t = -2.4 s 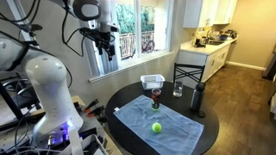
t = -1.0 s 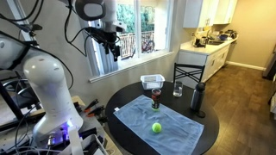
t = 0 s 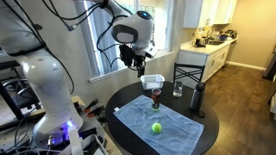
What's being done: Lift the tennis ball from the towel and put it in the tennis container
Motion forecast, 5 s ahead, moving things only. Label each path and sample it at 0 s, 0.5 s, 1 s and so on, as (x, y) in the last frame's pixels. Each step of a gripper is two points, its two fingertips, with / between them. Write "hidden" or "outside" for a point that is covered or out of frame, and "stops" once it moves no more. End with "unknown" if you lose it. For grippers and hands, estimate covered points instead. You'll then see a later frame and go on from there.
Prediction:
gripper: (139, 76)/(135, 67) (145, 91)/(143, 80) (149, 99)/(148, 88) (150, 103)/(150, 93) (149, 112)/(149, 101) (151, 114)/(151, 103) (151, 114)/(151, 103) (153, 122)/(155, 112) (155, 123)/(158, 115) (154, 121)/(157, 114) (153, 120)/(156, 114)

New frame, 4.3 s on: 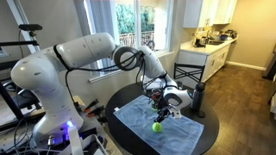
green tennis ball: (157, 127) (157, 127) (157, 127) (157, 127) (157, 127) (159, 125) (164, 119) (169, 113) (170, 104) (170, 98) (169, 94)
gripper: (155, 122)/(158, 114) (153, 120)/(156, 113) (151, 124)/(154, 118) (151, 126)/(154, 120) (156, 132)/(158, 125) (155, 132)/(157, 127) (162, 129)/(164, 124) (170, 119)/(171, 114) (171, 108)/(172, 103) (171, 102)/(171, 97) (170, 100)/(170, 95)

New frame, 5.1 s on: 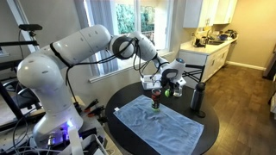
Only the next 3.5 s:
green tennis ball: (169, 93) (163, 85) (155, 85) (153, 87) (156, 89) (156, 94) stops
gripper: (170, 98)/(170, 93) (164, 90)/(164, 85) (152, 88)/(152, 84) (153, 91)/(153, 87) (157, 92)/(157, 87) stops

